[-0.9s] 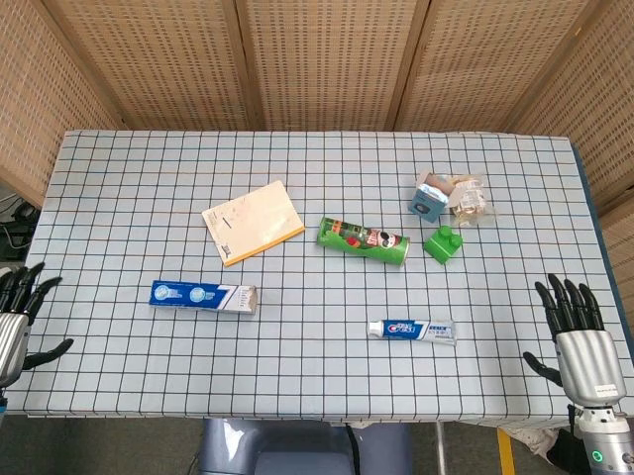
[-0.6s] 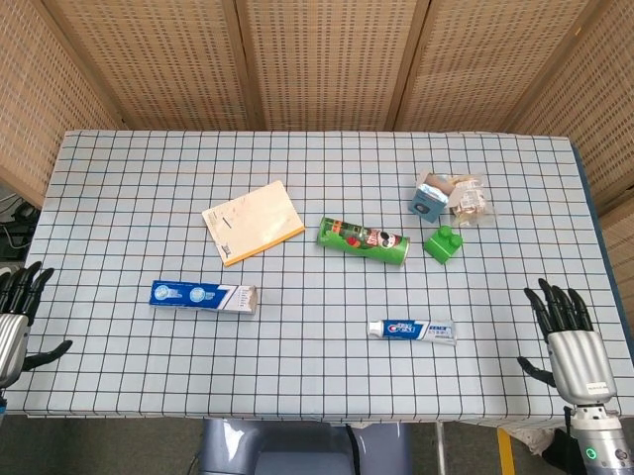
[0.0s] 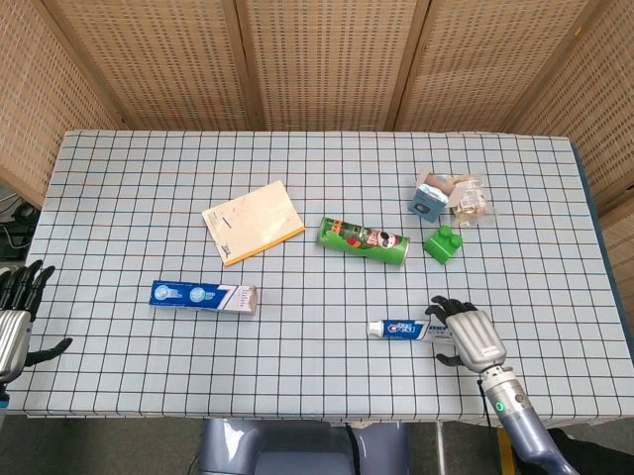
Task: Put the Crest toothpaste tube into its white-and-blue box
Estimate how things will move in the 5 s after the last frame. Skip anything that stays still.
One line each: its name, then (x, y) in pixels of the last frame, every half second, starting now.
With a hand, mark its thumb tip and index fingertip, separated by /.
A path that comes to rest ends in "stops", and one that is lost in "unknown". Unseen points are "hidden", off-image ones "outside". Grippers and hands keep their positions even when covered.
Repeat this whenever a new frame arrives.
Crest toothpaste tube: (412, 331) (412, 330) (416, 330) (417, 324) (423, 318) (427, 320) (432, 316) (440, 284) (429, 260) (409, 259) (395, 264)
white-and-blue toothpaste box: (203, 297) (203, 297) (203, 297) (203, 297) (203, 297) (208, 292) (212, 293) (257, 278) (286, 275) (298, 275) (304, 277)
left robot hand: (71, 339)/(54, 267) (74, 338)/(58, 266) (73, 337)/(57, 265) (92, 334)/(85, 263) (157, 315)/(171, 258) (192, 307)/(204, 271) (200, 306)/(205, 277) (252, 296)/(249, 263) (280, 293)/(276, 260) (292, 292)/(288, 260) (297, 295)/(294, 262)
right robot hand: (437, 356)/(426, 313) (416, 349)/(410, 317) (418, 341)/(415, 318) (420, 335)/(419, 315) (427, 328)/(426, 310) (432, 330)/(431, 311) (436, 326)/(435, 307) (445, 293)/(441, 272) (433, 270)/(423, 246) (413, 269)/(398, 244) (398, 275)/(378, 251)

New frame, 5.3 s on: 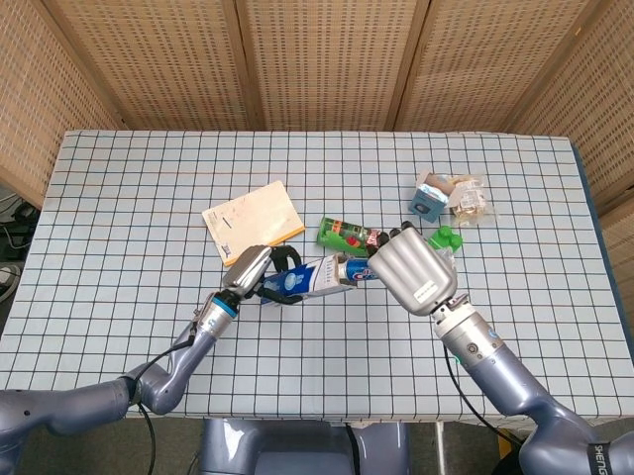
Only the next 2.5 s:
Crest toothpaste tube: (392, 265) (375, 276) hidden hidden hidden hidden
white-and-blue toothpaste box: (308, 280) (320, 284) (329, 284) (332, 279) (273, 290) (263, 297)
left robot hand: (301, 298)/(298, 264) (315, 303)/(312, 268) (325, 301)/(319, 267) (325, 298)/(319, 264) (260, 303)/(266, 273) (254, 311)/(266, 272)
right robot hand: (393, 277)/(371, 254) (369, 287)/(346, 267) (332, 297)/(291, 243) (384, 251)/(347, 174) (481, 253)/(461, 182) (486, 289)/(471, 224)

